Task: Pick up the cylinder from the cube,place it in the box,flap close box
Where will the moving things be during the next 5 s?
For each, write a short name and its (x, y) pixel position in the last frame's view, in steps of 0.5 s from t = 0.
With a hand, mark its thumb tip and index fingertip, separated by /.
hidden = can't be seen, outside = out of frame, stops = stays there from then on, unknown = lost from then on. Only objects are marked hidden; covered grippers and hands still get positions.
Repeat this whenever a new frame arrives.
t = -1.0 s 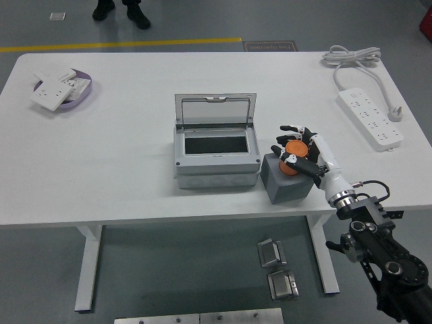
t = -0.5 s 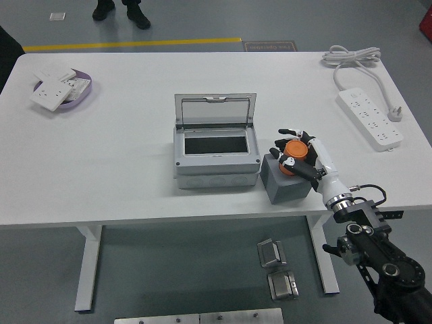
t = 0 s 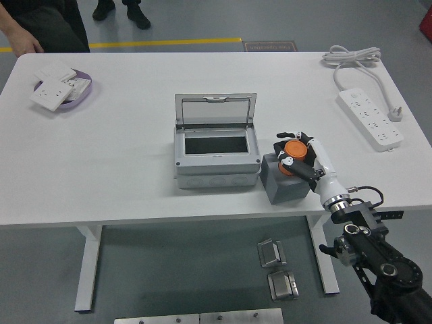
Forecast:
orange cylinder: (292, 158) (294, 157) (299, 130) (263, 109) (220, 125) (212, 131) (222, 132) (220, 133) (215, 136) (208, 144) (203, 145)
black and white robot hand: (277, 153)/(277, 135) (280, 152)/(277, 138) (286, 127)/(281, 113) (245, 115)/(238, 101) (203, 135)/(195, 127) (196, 141)/(189, 134) (206, 143)/(199, 133) (202, 141)/(193, 132) (198, 146)/(188, 134) (188, 152)/(185, 129) (186, 152)/(184, 128)
human hand on the left: (43, 53)/(35, 59) (80, 57)/(74, 66) (106, 39)/(105, 46) (131, 43)/(130, 48) (125, 46)/(124, 50) stops
human hand on the right: outside (180, 20)/(182, 24) (201, 66)/(205, 76) (203, 97)/(207, 118) (203, 93)/(206, 114) (203, 91)/(207, 110) (203, 90)/(207, 111) (203, 90)/(207, 111) (203, 90)/(207, 112) (200, 88)/(207, 97) (199, 90)/(208, 98)

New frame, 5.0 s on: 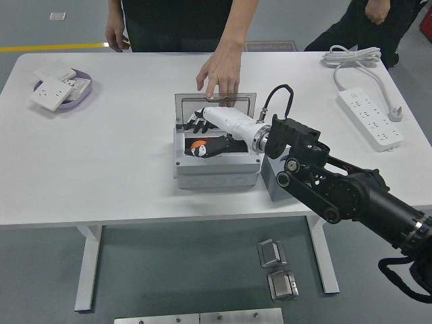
transparent hinged box lid: (215, 111) (215, 111) (215, 111) (215, 114) (214, 121) (214, 133) (215, 140) stops
black and white robot hand: (186, 152)/(184, 128) (200, 104)/(203, 82) (210, 99)/(215, 79) (206, 121)/(209, 99) (205, 135)/(206, 112) (208, 146)/(209, 123) (221, 132)/(224, 107) (261, 95)/(266, 74) (288, 95)/(289, 78) (278, 105)/(282, 88) (268, 115)/(274, 92)
human hand on the left: (122, 47)/(121, 52) (122, 47)/(121, 52) (122, 47)/(121, 52) (124, 47)/(123, 51) (127, 45)/(126, 50) (122, 41)/(120, 46) (75, 32)/(75, 37) outside outside outside outside
human hand on the right: (199, 90)/(208, 98) (197, 87)/(205, 104) (198, 91)/(205, 115) (199, 92)/(207, 117) (200, 92)/(204, 118) (199, 92)/(202, 117) (191, 91)/(198, 99) outside outside outside outside

